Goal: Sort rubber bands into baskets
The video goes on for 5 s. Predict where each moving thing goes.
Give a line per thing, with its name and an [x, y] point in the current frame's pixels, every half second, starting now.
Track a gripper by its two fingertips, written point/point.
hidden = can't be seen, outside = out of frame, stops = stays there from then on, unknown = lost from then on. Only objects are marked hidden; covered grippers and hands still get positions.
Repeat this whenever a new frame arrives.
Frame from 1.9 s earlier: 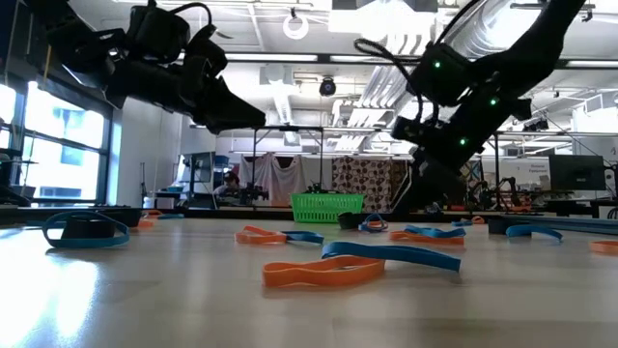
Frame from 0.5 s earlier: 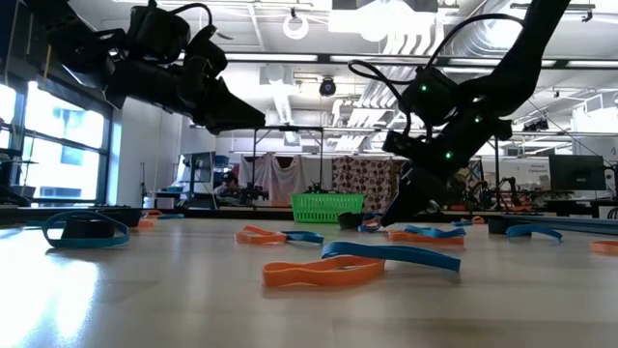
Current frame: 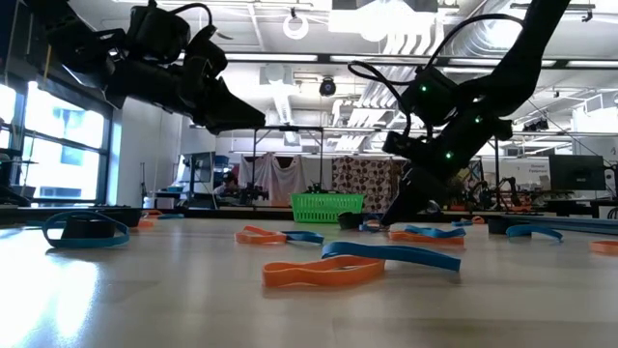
orange rubber band: [377, 225] [382, 215] [366, 182] [338, 126] [326, 106] [318, 92] [315, 88] [312, 84] [309, 87] [276, 85] [186, 46]
blue rubber band: [373, 223] [372, 221] [367, 216] [359, 220] stops
robot's left gripper: [265, 122]/[264, 118] [265, 122]/[264, 119] [265, 121]/[264, 117] [267, 118]/[267, 112] [287, 96]/[286, 86] [307, 111]/[307, 105] [308, 108]/[307, 101] [314, 91]/[309, 81] [310, 91]/[310, 91] [279, 87]/[279, 87] [180, 49]/[180, 49]
robot's right gripper: [382, 224]/[383, 224] [385, 206]/[385, 206] [370, 170]/[370, 170] [338, 115]/[338, 115] [326, 85]/[326, 85] [325, 79]/[325, 79] [323, 74]/[323, 74] [322, 68]/[322, 68] [323, 71]/[323, 71] [328, 86]/[332, 83] [332, 94]/[333, 94]

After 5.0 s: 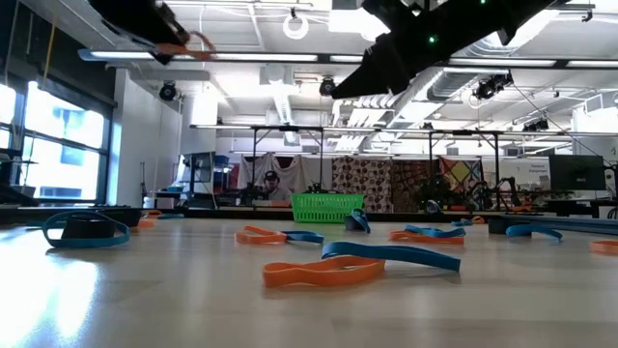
black rectangular block: [118, 217] [118, 217] [118, 217] [118, 217] [118, 217] [118, 217] [118, 217] [118, 217] [118, 217] [120, 217] [137, 209]
robot's left gripper: [180, 49]/[180, 49] outside outside outside outside outside [77, 150]/[77, 150] [102, 186]/[100, 187] [113, 197]/[114, 201] [107, 211]/[106, 217] [126, 211]/[126, 211]
robot's right gripper: [332, 94]/[333, 94] [335, 102]/[335, 102] [336, 104]/[336, 104] [339, 109]/[339, 109] [339, 110]/[340, 110] stops

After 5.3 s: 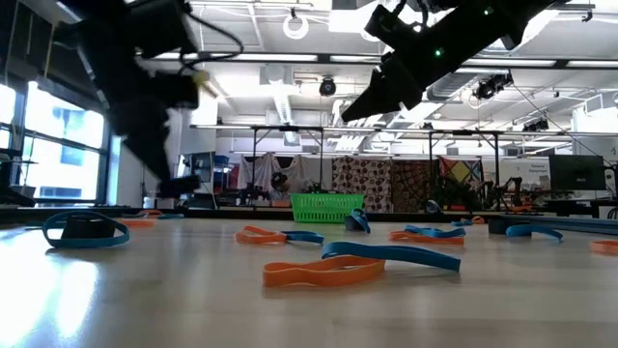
black rectangular block: [180, 187] [258, 146] [305, 155] [313, 184] [314, 197] [313, 202] hidden hidden hidden hidden hidden
robot's left gripper: [173, 183]/[173, 183] [252, 145]/[252, 145] [298, 154]/[298, 154] [306, 186]/[306, 186] [309, 193]/[309, 193] [307, 202]/[307, 203] [307, 201]/[306, 204] [310, 173]/[310, 175] [290, 134]/[291, 134] [237, 145]/[237, 145] [194, 180]/[195, 180]
robot's right gripper: [343, 118]/[344, 117] [360, 138]/[360, 138] [371, 157]/[371, 157] [371, 157]/[371, 157] [371, 157]/[371, 157] [371, 157]/[371, 157] [371, 157]/[371, 157] [371, 157]/[371, 157] [371, 157]/[371, 157] [367, 152]/[367, 152] [366, 151]/[366, 151]

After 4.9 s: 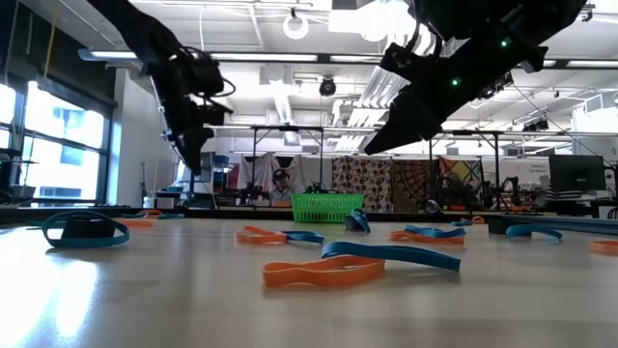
blue rubber band: [170, 216] [170, 216] [172, 215] [173, 215] [199, 198] [240, 170] [282, 142] [314, 110] [327, 92] [329, 93] [337, 116]
robot's left gripper: [197, 174]/[197, 174] [183, 198]/[187, 201] [169, 211]/[174, 215] [173, 215]/[174, 216] [201, 185]/[201, 185] [245, 150]/[245, 150] [282, 118]/[282, 118] [318, 86]/[318, 86] [324, 74]/[324, 74] [326, 85]/[326, 85] [319, 95]/[317, 88]
robot's right gripper: [366, 151]/[366, 151] [366, 152]/[366, 152] [366, 152]/[366, 152] [366, 154]/[366, 154] [366, 153]/[366, 153] [353, 136]/[354, 136] [339, 114]/[345, 114] [335, 106]/[341, 106] [336, 99]/[339, 98] [338, 99]/[338, 99] [343, 99]/[343, 99]

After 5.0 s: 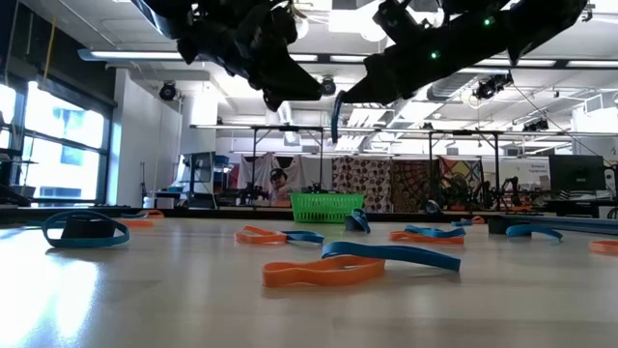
blue rubber band: [337, 116] [358, 99] [464, 71] hidden hidden hidden hidden hidden hidden hidden hidden
robot's left gripper: [319, 95]/[317, 88] [319, 81]/[318, 74] [311, 91]/[311, 87] [311, 92]/[311, 88] [311, 91]/[311, 87] [311, 92]/[311, 88] [311, 93]/[310, 90] [310, 94]/[310, 91] [310, 95]/[310, 92] [299, 94]/[299, 94] [232, 87]/[232, 87]
robot's right gripper: [343, 99]/[343, 99] [363, 89]/[363, 89] [466, 52]/[466, 52] outside outside outside outside outside outside [487, 86]/[487, 86] [409, 122]/[409, 122]

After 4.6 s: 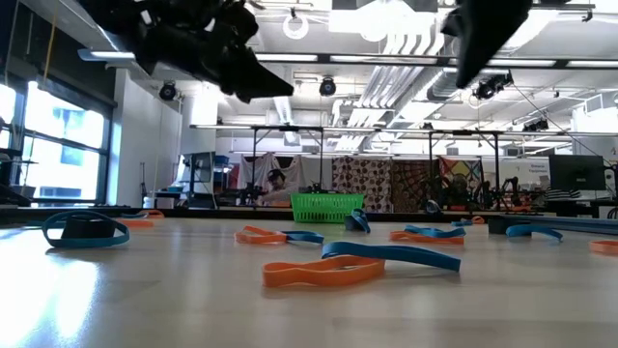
small black cap: [89, 228] [89, 228] [89, 228] [89, 228] [89, 228] [76, 228] [78, 228] [89, 227] stops
robot's left gripper: [292, 91]/[292, 91] [211, 85]/[211, 85] [96, 130]/[89, 125] [81, 181]/[69, 175] [65, 212]/[53, 204] [60, 220]/[47, 211] [68, 227]/[57, 222] [47, 213]/[46, 212] [116, 147]/[116, 147] [109, 202]/[98, 198] [98, 213]/[89, 209]
robot's right gripper: [464, 87]/[464, 87] [405, 135]/[405, 135] [389, 149]/[389, 149] [385, 146]/[385, 146] [385, 142]/[385, 142] [383, 140]/[383, 140] [383, 140]/[383, 140] [383, 140]/[383, 140] [386, 139]/[386, 139] stops

